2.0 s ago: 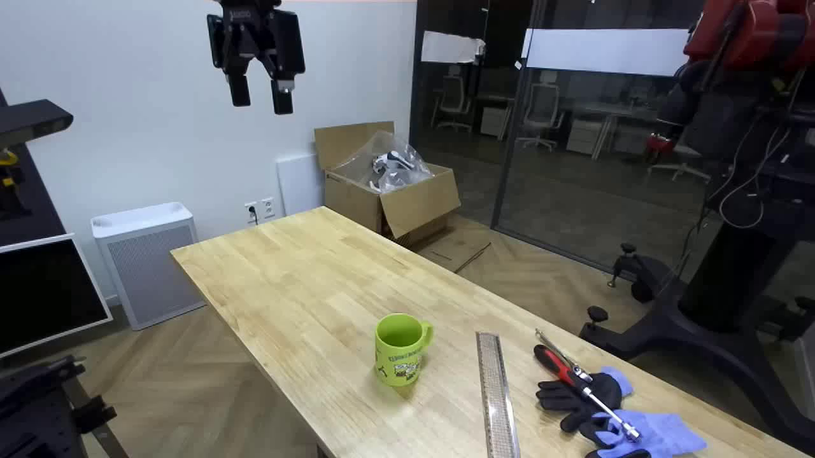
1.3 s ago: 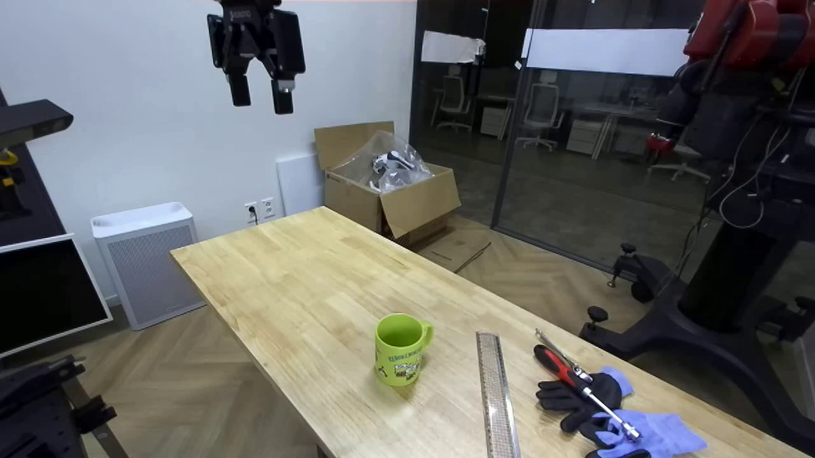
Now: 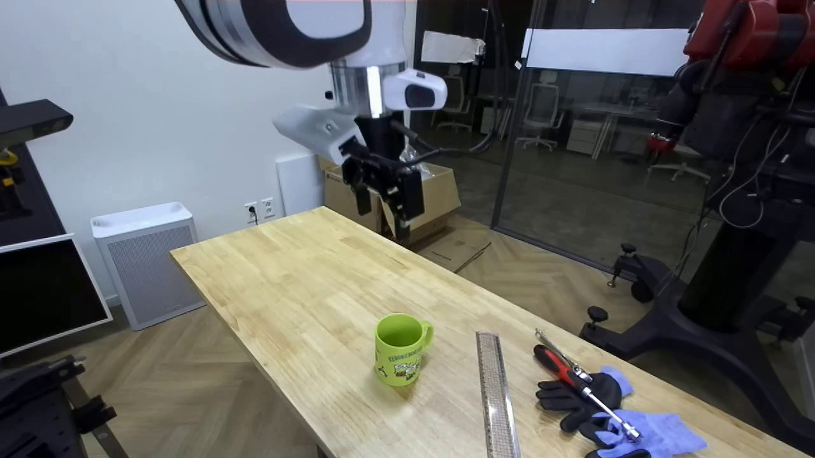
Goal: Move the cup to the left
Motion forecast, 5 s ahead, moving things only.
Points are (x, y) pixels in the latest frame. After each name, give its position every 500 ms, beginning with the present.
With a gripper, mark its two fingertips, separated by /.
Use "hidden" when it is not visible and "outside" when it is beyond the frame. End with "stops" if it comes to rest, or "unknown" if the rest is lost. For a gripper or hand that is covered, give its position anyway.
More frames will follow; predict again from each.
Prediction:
gripper: (402, 238)/(367, 215) (386, 278)/(357, 249) (384, 287)/(356, 258) (389, 318)/(363, 286) (409, 342)/(383, 310) (416, 317)/(389, 289) (402, 309)/(381, 280) (397, 312)/(382, 280) (385, 326)/(375, 291) (382, 350)/(373, 312) (388, 349)/(375, 311)

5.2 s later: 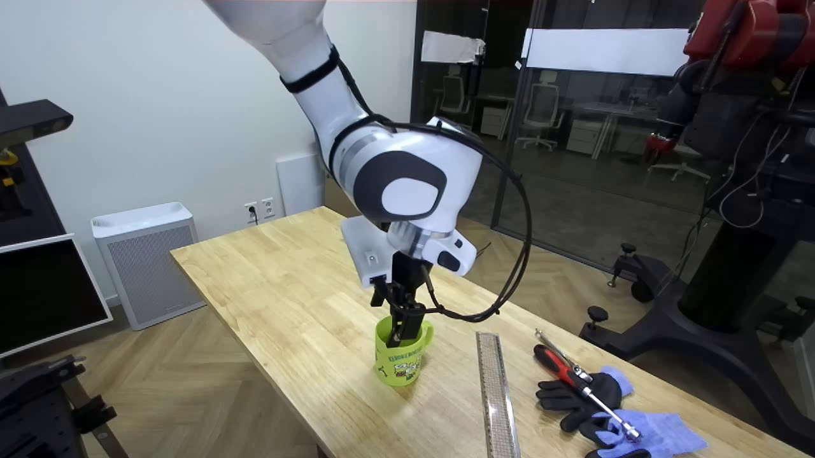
green printed mug: (401, 350) (401, 350) (411, 349) (421, 340) (422, 342) (420, 343) (416, 346) (406, 340) (376, 317) (363, 317) (364, 336)
gripper: (391, 345)/(376, 308) (407, 338)/(385, 303) (415, 325)/(393, 293) (407, 311)/(386, 281) (404, 316)/(385, 284) (406, 331)/(392, 302) (399, 329)/(394, 316) (395, 321)/(394, 317) (362, 288)/(361, 284) (360, 302)/(360, 298) (363, 310)/(363, 306)

